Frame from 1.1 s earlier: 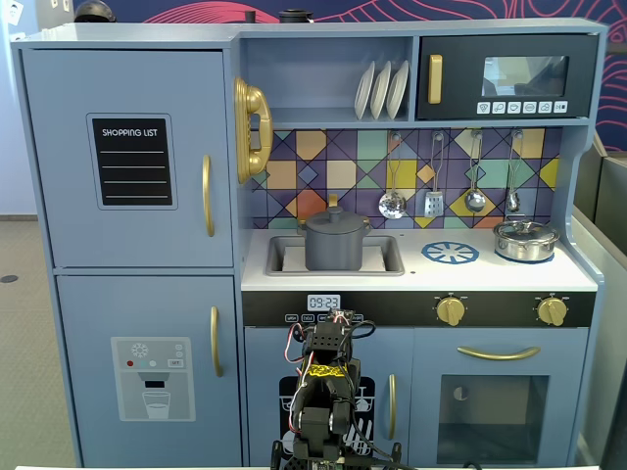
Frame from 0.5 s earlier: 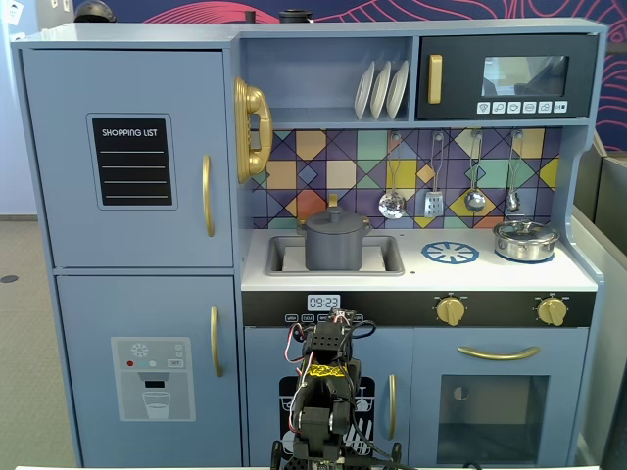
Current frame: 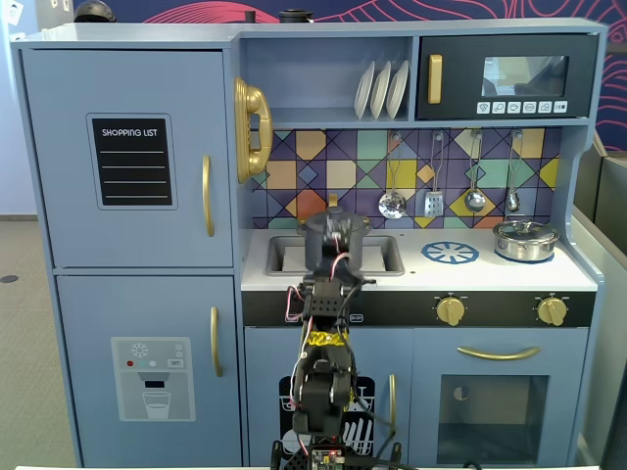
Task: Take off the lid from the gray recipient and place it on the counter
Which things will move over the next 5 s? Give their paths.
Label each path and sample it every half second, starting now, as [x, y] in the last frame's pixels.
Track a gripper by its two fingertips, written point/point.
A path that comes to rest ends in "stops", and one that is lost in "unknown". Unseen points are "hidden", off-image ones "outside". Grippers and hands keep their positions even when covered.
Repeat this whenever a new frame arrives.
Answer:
gray pot lid: [334, 221] [334, 221] [334, 221] [335, 219] [335, 217] [336, 215] [366, 206] [421, 214] [439, 240] [442, 262] [442, 268]
black robot gripper: [330, 262]/[345, 262] [329, 242]/[349, 241] [328, 221]/[354, 219] [329, 215]/[351, 212] [330, 211]/[347, 210] [331, 207]/[343, 207] [360, 199]/[371, 200] [415, 207]/[426, 208] [433, 231]/[444, 232] [437, 253]/[448, 254] [438, 258]/[449, 259]

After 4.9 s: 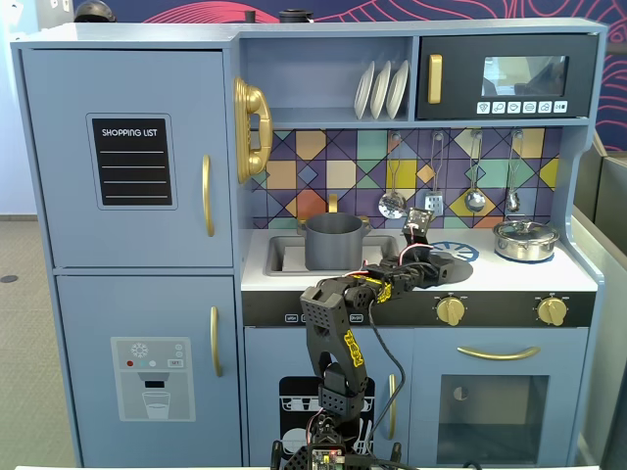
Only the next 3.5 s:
black robot gripper: [438, 258]/[449, 258] [438, 258]/[450, 259] [437, 257]/[458, 260] [418, 233]/[440, 234] [363, 250]/[379, 250] [329, 288]/[340, 288] [326, 322]/[335, 322] [324, 343]/[332, 343]

